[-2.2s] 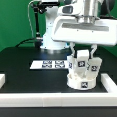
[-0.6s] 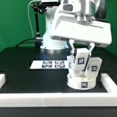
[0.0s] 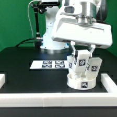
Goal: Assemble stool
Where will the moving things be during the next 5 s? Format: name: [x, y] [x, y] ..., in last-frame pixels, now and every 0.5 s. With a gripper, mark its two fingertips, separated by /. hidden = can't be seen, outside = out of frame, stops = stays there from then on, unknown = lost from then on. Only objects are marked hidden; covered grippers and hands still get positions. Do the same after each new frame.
white stool leg: [81, 63] [82, 65] [81, 65] [81, 67] [79, 68] [79, 68] [81, 68] stops
gripper: [77, 57]/[87, 58] [78, 59]/[87, 60] [78, 59]/[87, 61] [77, 61]/[86, 62] [76, 63]/[85, 65] [70, 63]/[86, 66] [69, 55]/[88, 58] [68, 50]/[88, 52] [70, 50]/[90, 50] [68, 51]/[89, 49] [68, 51]/[88, 50]

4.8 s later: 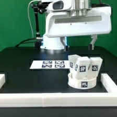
white stool leg: [94, 68] [94, 68] [94, 68] [94, 68] [94, 68] [94, 68] [94, 68] [94, 68] [94, 69] [95, 69] [95, 70]
white stool leg: [75, 65] [75, 65] [75, 65] [75, 65] [75, 65] [75, 65] [74, 65] [75, 66] [75, 66] [76, 66] [78, 66]
gripper: [68, 51]/[89, 50] [70, 51]/[87, 49] [69, 52]/[81, 50] [76, 55]/[78, 52] [81, 60]/[76, 56] [80, 63]/[76, 59] [79, 63]/[77, 60] [77, 63]/[78, 60] [76, 62]/[80, 61] [74, 62]/[81, 61] [74, 61]/[83, 62]

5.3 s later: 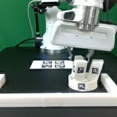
round white stool seat: [83, 82] [84, 82] [84, 83] [87, 83] [89, 84] stops
white stool leg: [95, 70] [97, 70] [97, 70] [99, 71] [101, 72] stops
white stool leg: [79, 66] [80, 66] [80, 66] [85, 67] [88, 67] stops
gripper: [74, 61]/[84, 62] [74, 61]/[84, 62] [75, 61]/[85, 63] [77, 61]/[85, 63] [81, 61]/[85, 63] [84, 61]/[84, 63] [85, 61]/[84, 64] [87, 56]/[89, 61] [83, 56]/[93, 60] [77, 57]/[96, 59] [74, 58]/[95, 58]

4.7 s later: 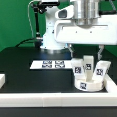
round white stool seat: [89, 83] [89, 83] [89, 83] [89, 83] [89, 83] [89, 83] [89, 83] [87, 84] stops
white stool leg: [101, 71] [101, 71] [101, 71] [101, 71] [101, 71] [101, 71] [101, 71] [99, 72] stops
gripper: [76, 57]/[96, 59] [75, 59]/[96, 58] [74, 60]/[93, 58] [76, 62]/[89, 58] [74, 63]/[82, 58] [74, 65]/[80, 61] [76, 65]/[83, 61] [76, 64]/[81, 62] [74, 64]/[82, 63] [73, 63]/[83, 63] [74, 62]/[84, 63]

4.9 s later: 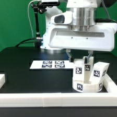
round white stool seat: [88, 84] [87, 84] [88, 84] [89, 84] [89, 84] stops
white stool leg: [79, 70] [80, 71] [81, 71] [83, 71] [84, 71] [85, 72] stops
white stool leg: [99, 73] [99, 73] [100, 73] [100, 73] [101, 73] [102, 73] stops
white stool leg: [88, 68] [88, 68] [89, 68] [89, 68] stops
gripper: [74, 63]/[84, 63] [75, 62]/[84, 64] [76, 62]/[82, 65] [80, 62]/[83, 65] [82, 62]/[83, 65] [86, 63]/[82, 65] [87, 62]/[82, 66] [85, 60]/[83, 65] [79, 60]/[88, 65] [78, 61]/[91, 64] [75, 62]/[93, 64]

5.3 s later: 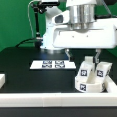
round white stool seat: [90, 84] [90, 84] [90, 84] [90, 84] [90, 84] [90, 84] [88, 85] [86, 86] [86, 87] [87, 87] [88, 87]
white stool leg: [85, 72] [85, 72] [85, 72] [85, 72] [85, 72] [85, 72] [83, 73] [80, 74] [79, 74] stops
white stool leg: [102, 73] [102, 73] [102, 73] [102, 73] [102, 73] [102, 73] [101, 73] [98, 74] [97, 75] [98, 75] [99, 75]
white stool leg: [90, 68] [90, 68] [90, 68] [90, 68] [90, 68] [90, 68] [87, 68] [87, 69] [88, 69] [89, 70] [90, 70]
gripper: [73, 62]/[93, 63] [77, 62]/[97, 61] [74, 63]/[93, 61] [77, 63]/[90, 60] [78, 65]/[85, 61] [78, 69]/[83, 66] [78, 68]/[82, 66] [73, 68]/[80, 66] [71, 67]/[81, 67] [71, 67]/[82, 67] [74, 66]/[84, 68]

